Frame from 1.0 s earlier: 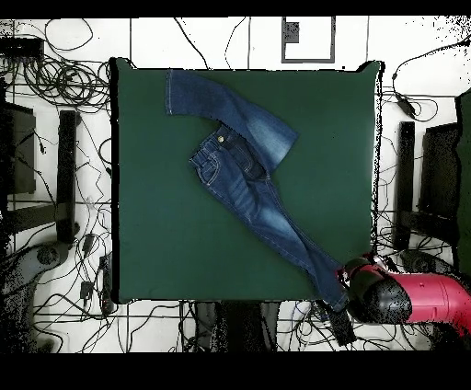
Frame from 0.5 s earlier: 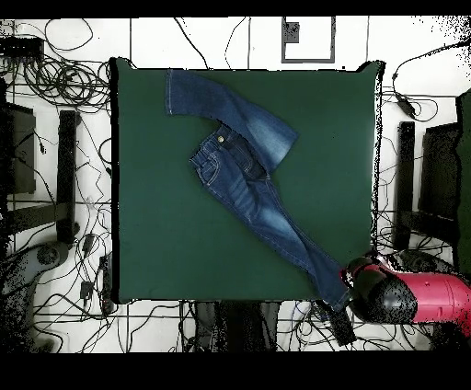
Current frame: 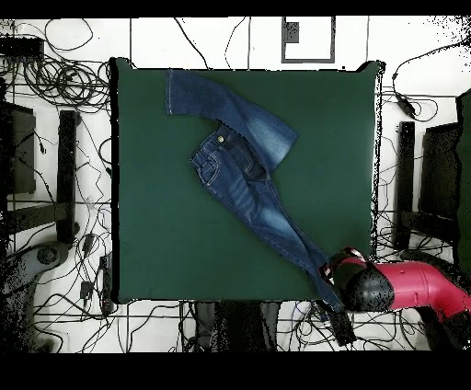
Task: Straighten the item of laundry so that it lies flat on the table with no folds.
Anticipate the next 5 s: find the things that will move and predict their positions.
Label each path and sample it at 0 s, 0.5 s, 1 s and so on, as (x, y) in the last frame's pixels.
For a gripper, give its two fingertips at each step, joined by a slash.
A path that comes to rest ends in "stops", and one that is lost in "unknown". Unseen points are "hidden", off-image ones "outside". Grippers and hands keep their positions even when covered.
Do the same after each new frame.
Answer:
gripper: (328, 260)/(340, 251) (309, 250)/(321, 241) (297, 242)/(308, 233) (279, 233)/(290, 223) (275, 228)/(275, 228) (273, 231)/(273, 231) (267, 234)/(267, 234) (262, 236)/(262, 236) (265, 238)/(265, 238) (261, 239)/(261, 239) (260, 239)/(260, 239)

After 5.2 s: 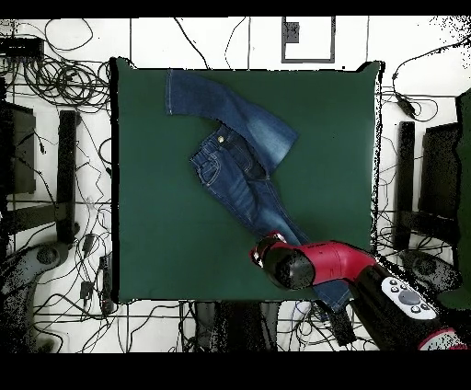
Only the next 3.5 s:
gripper: (260, 239)/(260, 239) (261, 240)/(261, 240) (258, 251)/(258, 251) (255, 255)/(255, 255) (240, 276)/(240, 276) (242, 281)/(242, 281) (251, 265)/(251, 265) (257, 253)/(257, 253)

